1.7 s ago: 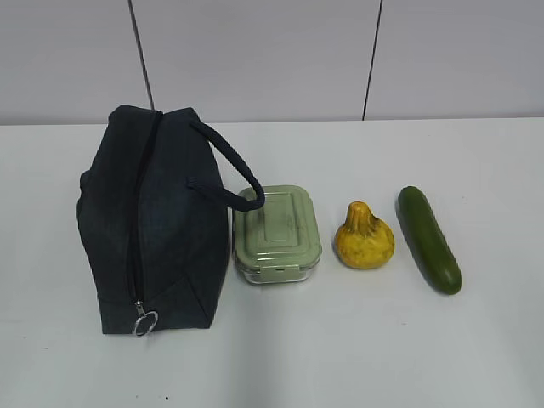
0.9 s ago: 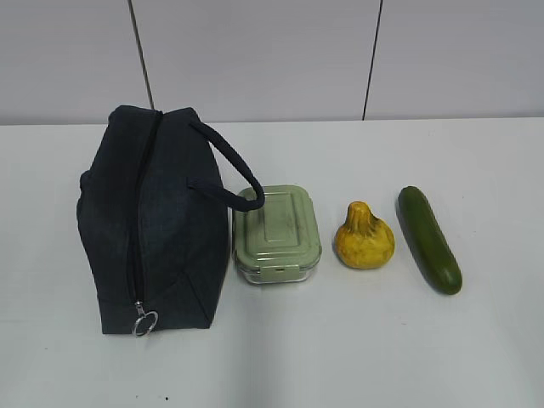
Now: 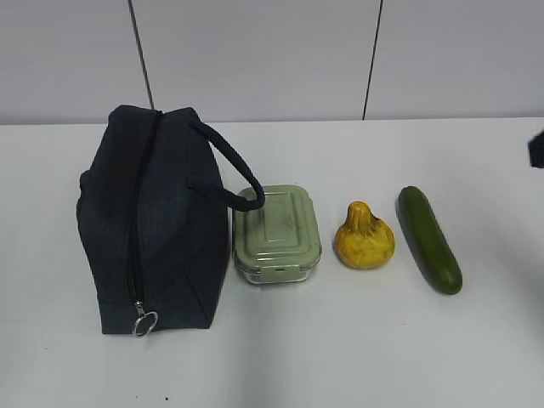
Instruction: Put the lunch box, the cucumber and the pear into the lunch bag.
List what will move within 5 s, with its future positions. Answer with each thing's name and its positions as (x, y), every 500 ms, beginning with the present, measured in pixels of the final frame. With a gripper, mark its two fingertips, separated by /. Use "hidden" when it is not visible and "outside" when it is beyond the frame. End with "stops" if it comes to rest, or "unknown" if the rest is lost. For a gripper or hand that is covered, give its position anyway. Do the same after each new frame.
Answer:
green cucumber: (429, 241) (429, 241) (430, 241) (433, 243) (435, 244) (440, 227) (432, 164) (380, 94) (297, 87) (199, 96) (123, 119)
robot's left gripper: outside outside outside outside outside outside outside outside/(1, 194) (83, 223)/(100, 219) (98, 236)/(99, 236) (100, 229)/(100, 229)
robot's right gripper: (536, 159)/outside (434, 151)/(479, 154) (403, 194)/(442, 190) (401, 223)/(439, 219) (403, 232)/(433, 229) (409, 234)/(435, 230) (410, 147)/(438, 142) (344, 68)/(369, 75) (268, 73)/(294, 82) (157, 40)/(188, 57) (97, 95)/(125, 112)

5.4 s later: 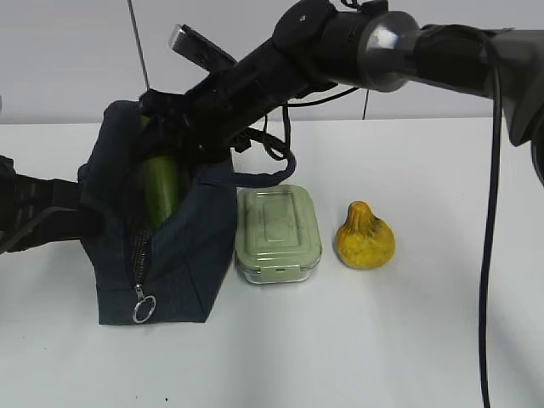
yellow pear: (365, 239) (365, 239) (365, 239) (365, 239) (365, 239) (365, 239) (366, 239) (366, 239) (367, 232) (360, 181) (265, 151)
robot's right gripper: (141, 154)/(168, 161) (136, 153)/(180, 165) (177, 97)/(209, 98) (281, 18)/(309, 9) (360, 98)/(390, 86) (353, 190)/(383, 173) (343, 228)/(377, 206) (345, 218)/(365, 205) (351, 218)/(365, 209) (345, 168)/(358, 160) (295, 53)/(311, 48)

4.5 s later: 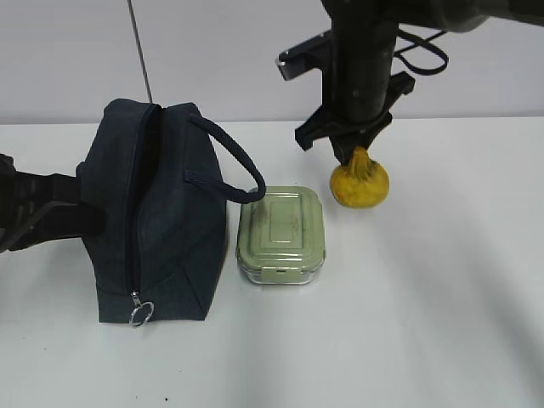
yellow pear: (360, 179) (261, 149) (162, 120) (160, 143) hidden hidden hidden hidden hidden hidden hidden
robot's right gripper: (343, 164)/(357, 155) (290, 49)/(307, 44) (159, 51)/(177, 55) (161, 116)/(176, 118) (147, 106)/(177, 111) (184, 67)/(206, 67) outside (319, 18)/(345, 11) (368, 136)/(394, 128) (342, 149)/(358, 153) (316, 195)/(326, 203)

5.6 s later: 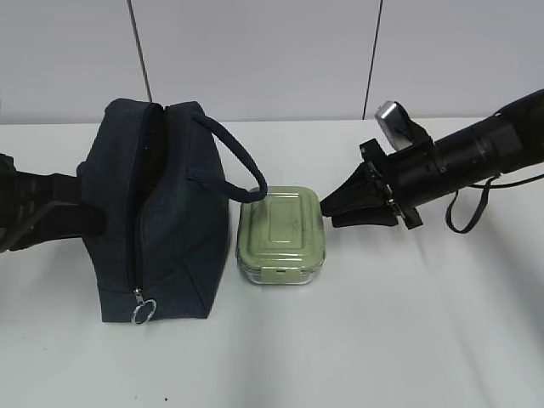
green-lidded lunch box: (281, 235) (281, 235) (281, 235) (281, 235) (281, 235) (281, 239) (283, 242) (289, 224) (302, 173) (296, 91) (206, 28)
robot's right gripper: (322, 208)/(331, 218) (337, 220)/(346, 229) (314, 212)/(340, 232) (297, 212)/(322, 235) (292, 216)/(314, 239) (297, 227)/(314, 242) (298, 230)/(312, 242) (298, 209)/(312, 220) (322, 165)/(334, 178) (316, 80)/(326, 97) outside/(254, 19)

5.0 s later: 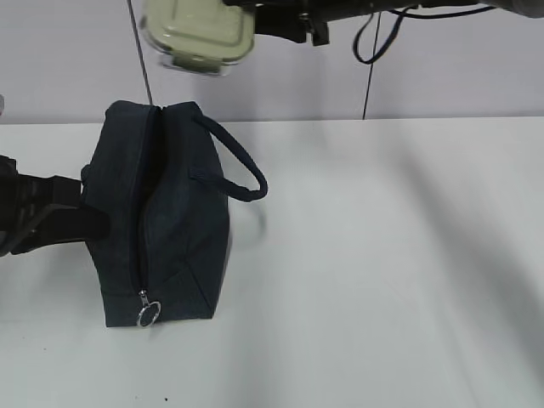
dark blue lunch bag: (158, 213) (158, 213) (167, 212) (162, 210) (159, 211) (159, 211) (160, 211) (178, 208) (240, 203) (250, 205) (261, 208)
green-lidded lunch box: (198, 23) (151, 89) (205, 166) (171, 196) (165, 212) (164, 212) (164, 212) (183, 212) (242, 213) (252, 215) (261, 217)
robot's left gripper: (107, 228)/(107, 228) (105, 225)/(105, 225) (104, 223)/(105, 223) (104, 219)/(104, 218) (104, 218)/(104, 218) (104, 218)/(104, 218) (104, 218)/(104, 218) (116, 207)/(116, 207) (193, 204)/(193, 204) (218, 211)/(218, 210) (218, 210)/(218, 210)
robot's right gripper: outside/(242, 18) (150, 37)/(167, 60) (220, 146)/(241, 152) (168, 172)/(195, 177) (140, 123)/(180, 131) (184, 97)/(226, 100) (186, 145)/(221, 145) (233, 150)/(234, 150) (312, 135)/(313, 135) (313, 154)/(316, 152) (279, 158)/(314, 142)

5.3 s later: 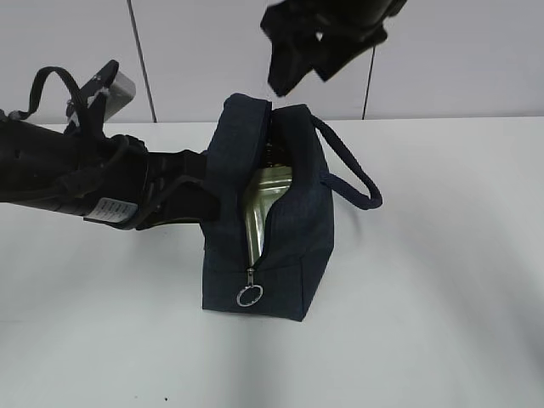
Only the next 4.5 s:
robot's left gripper: (218, 210)/(218, 210) (218, 210)/(218, 210) (218, 210)/(218, 210) (218, 211)/(218, 211) (219, 212)/(219, 212) (216, 211)/(216, 211) (216, 210)/(217, 210) (218, 206)/(218, 206) (220, 205)/(220, 205) (228, 205)/(228, 205)
robot's right gripper: (280, 82)/(317, 70) (372, 65)/(418, 54) (360, 250)/(402, 246) (270, 254)/(298, 258) (269, 270)/(297, 270) (294, 324)/(318, 306) (330, 313)/(350, 286) (287, 333)/(304, 305) (265, 334)/(279, 305) (259, 322)/(274, 296)

